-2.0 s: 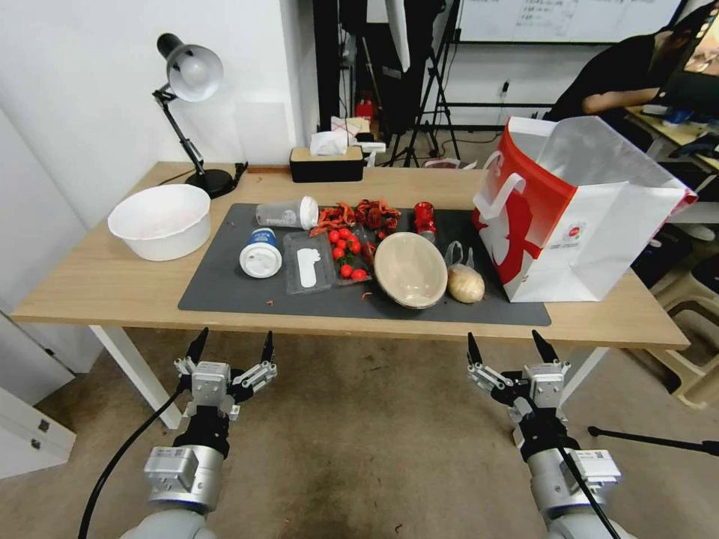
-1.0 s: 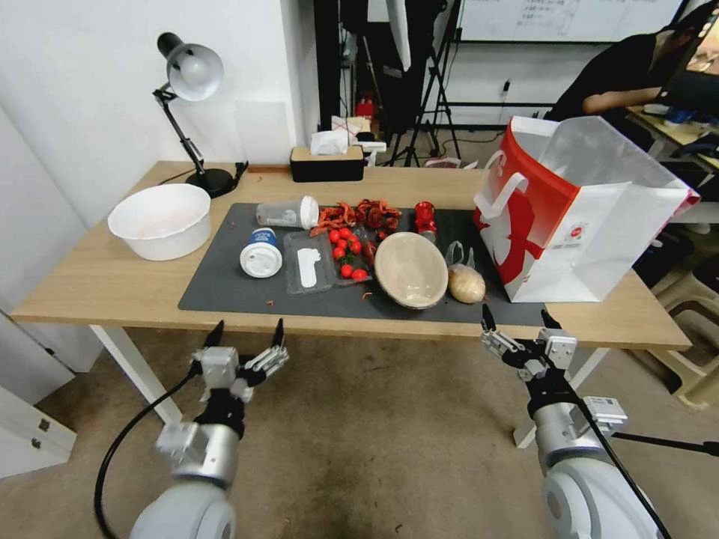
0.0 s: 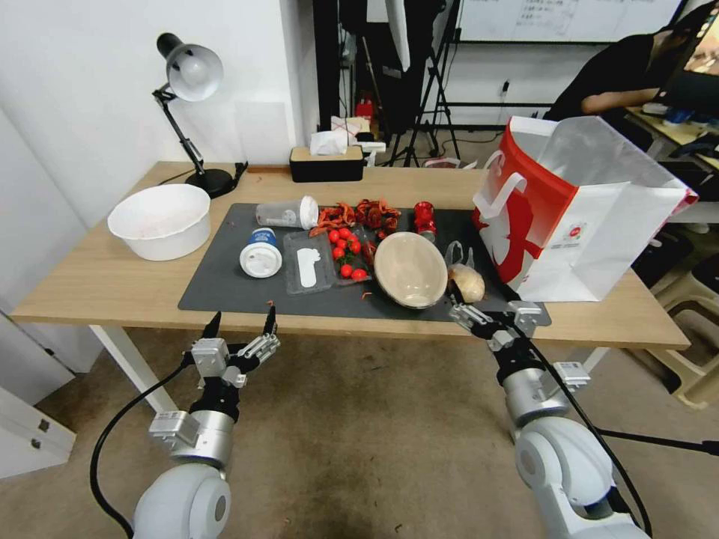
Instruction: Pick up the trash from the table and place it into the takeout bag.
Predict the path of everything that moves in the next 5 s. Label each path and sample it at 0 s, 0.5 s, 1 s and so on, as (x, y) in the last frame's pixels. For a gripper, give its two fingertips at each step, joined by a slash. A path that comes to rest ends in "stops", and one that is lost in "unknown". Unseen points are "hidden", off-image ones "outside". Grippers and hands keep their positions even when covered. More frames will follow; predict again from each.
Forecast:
beige paper bowl: (410, 271) (410, 271) (410, 271) (416, 260) (430, 234) (444, 208) (506, 108) (576, 101) hidden hidden hidden
robot's right gripper: (501, 284)/(452, 282) (433, 312)/(391, 305) (436, 312)/(403, 294) (427, 307)/(407, 294) (421, 304)/(420, 303) (437, 290)/(437, 290) (522, 172)/(522, 172) (594, 138)/(594, 138) (604, 155)/(589, 148) (589, 133)/(553, 121) (537, 268)/(475, 279)

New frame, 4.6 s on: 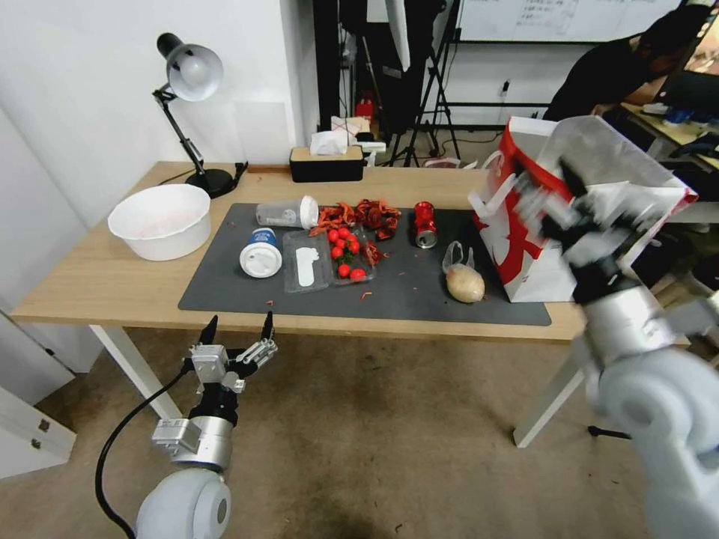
bun in clear plastic bag: (464, 279) (464, 279) (464, 279) (464, 279) (464, 278) (463, 277) (468, 274) (520, 222) (584, 158) hidden hidden
robot's right gripper: (560, 163)/(514, 161) (532, 296)/(472, 306) (526, 332)/(469, 337) (532, 289)/(478, 282) (504, 279)/(456, 271) (480, 284)/(458, 281) (473, 283)/(471, 282) (503, 187)/(501, 187) (631, 116)/(629, 115) (625, 150)/(600, 139) (630, 107)/(588, 75)

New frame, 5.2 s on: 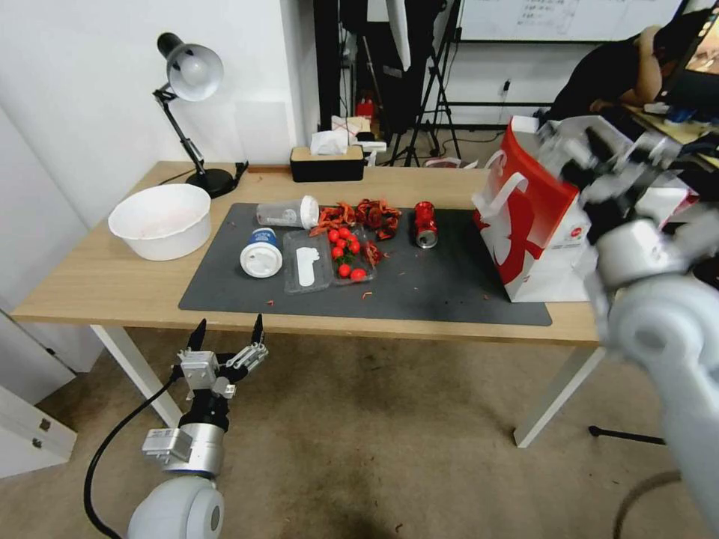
crushed red soda can: (425, 225) (425, 225) (425, 225) (425, 225) (425, 225) (425, 225) (425, 225) (425, 225) (427, 195) (430, 158) (529, 98)
robot's left gripper: (208, 321)/(261, 317) (205, 320)/(259, 316) (200, 323)/(254, 318) (197, 323)/(251, 318) (197, 321)/(251, 316) (195, 324)/(248, 318) (192, 325)/(246, 319) (185, 327)/(239, 319) stops
robot's right gripper: (593, 126)/(546, 107) (545, 195)/(482, 205) (525, 330)/(466, 339) (521, 333)/(465, 333) (506, 278)/(457, 269) (472, 237)/(429, 225) (461, 226)/(419, 216) (450, 236)/(409, 227) (437, 236)/(416, 231) (435, 207)/(414, 201) (542, 95)/(514, 86)

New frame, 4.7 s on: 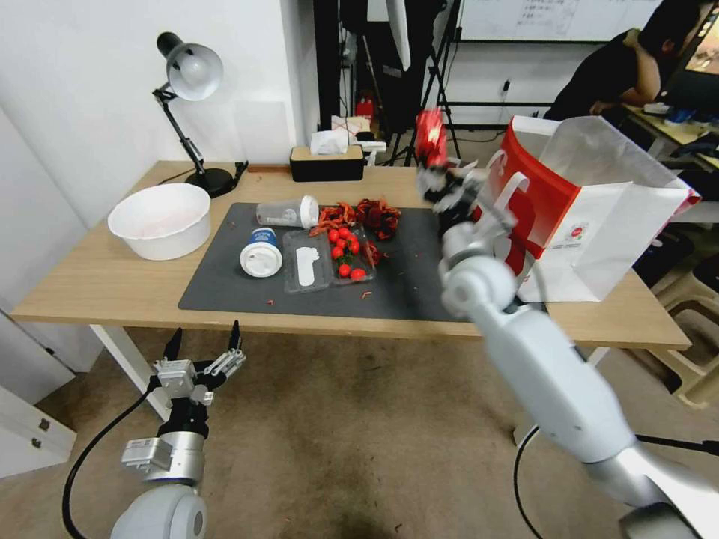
crushed red soda can: (431, 144) (594, 67) hidden hidden hidden hidden hidden hidden hidden hidden hidden
robot's left gripper: (183, 330)/(237, 323) (188, 329)/(242, 322) (193, 328)/(248, 322) (190, 328)/(245, 322) (193, 328)/(247, 322) (193, 328)/(248, 323) (194, 325)/(249, 321) (193, 298)/(246, 296) (214, 273)/(257, 268) (231, 267)/(270, 259) (226, 257)/(266, 248)
robot's right gripper: (449, 150)/(428, 143) (596, 90)/(564, 81) (643, 128)/(587, 111) (630, 83)/(577, 58) (541, 243)/(476, 254) (529, 325)/(469, 328) (522, 341)/(465, 341) (514, 327)/(459, 328) (512, 323)/(457, 325) (511, 332)/(456, 333) (512, 334)/(457, 334)

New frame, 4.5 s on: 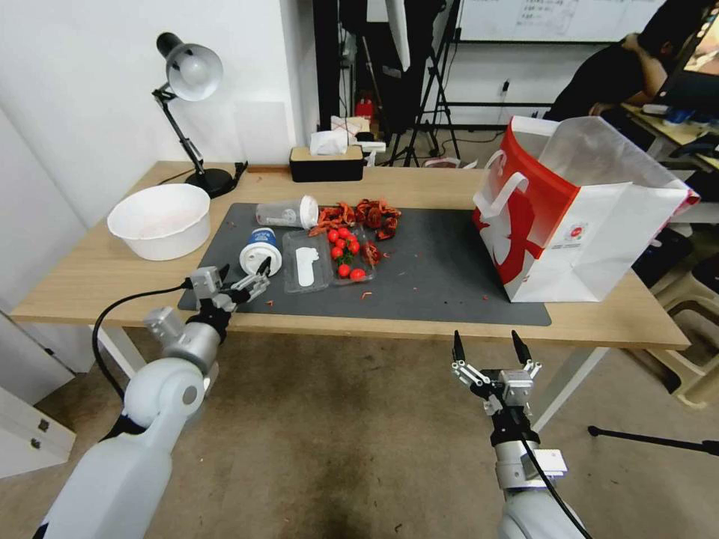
blue paper cup with white lid: (261, 254) (261, 254) (261, 254) (261, 254) (255, 250) (253, 247) (278, 201) (325, 153) (425, 107) (533, 108) hidden
robot's left gripper: (231, 267)/(270, 259) (226, 257)/(266, 248) (234, 255)/(274, 246) (239, 257)/(279, 249) (238, 259)/(276, 251) (246, 253)/(271, 249) (271, 205)/(295, 210) (297, 178)/(321, 186) (384, 122)/(409, 133) (520, 105)/(550, 119) (560, 124)/(592, 142)
robot's right gripper: (511, 332)/(456, 333) (512, 334)/(457, 334) (512, 335)/(457, 334) (512, 334)/(457, 334) (512, 334)/(457, 334) (511, 335)/(456, 335) (513, 337)/(458, 336) (517, 340)/(461, 338) (527, 338)/(470, 335) (533, 336)/(476, 332) (532, 333)/(474, 329)

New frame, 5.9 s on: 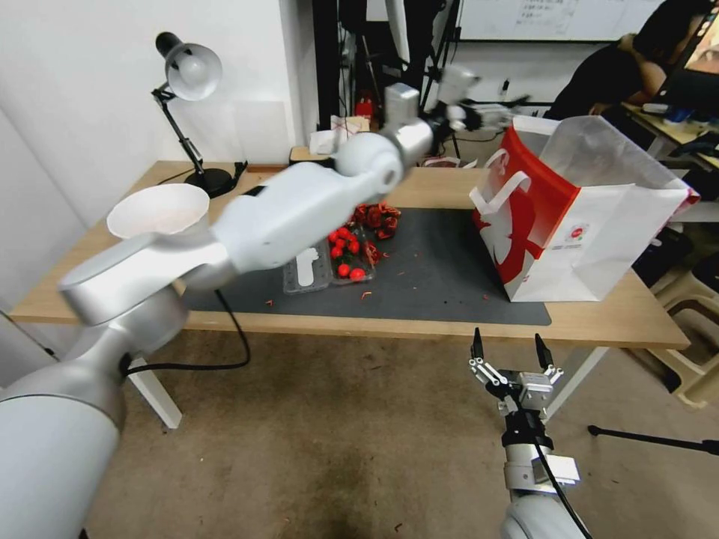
robot's left gripper: (488, 79)/(537, 97) (370, 112)/(410, 123) (286, 173)/(325, 183) (223, 221)/(268, 230) (178, 275)/(230, 277) (182, 317)/(235, 318) (182, 317)/(234, 319) (203, 284)/(252, 289) (216, 264)/(261, 273) (215, 215)/(256, 232) (224, 211)/(262, 231)
robot's right gripper: (535, 335)/(477, 330) (533, 335)/(475, 330) (531, 334)/(473, 330) (528, 335)/(470, 331) (529, 338)/(471, 334) (528, 339)/(470, 335) stops

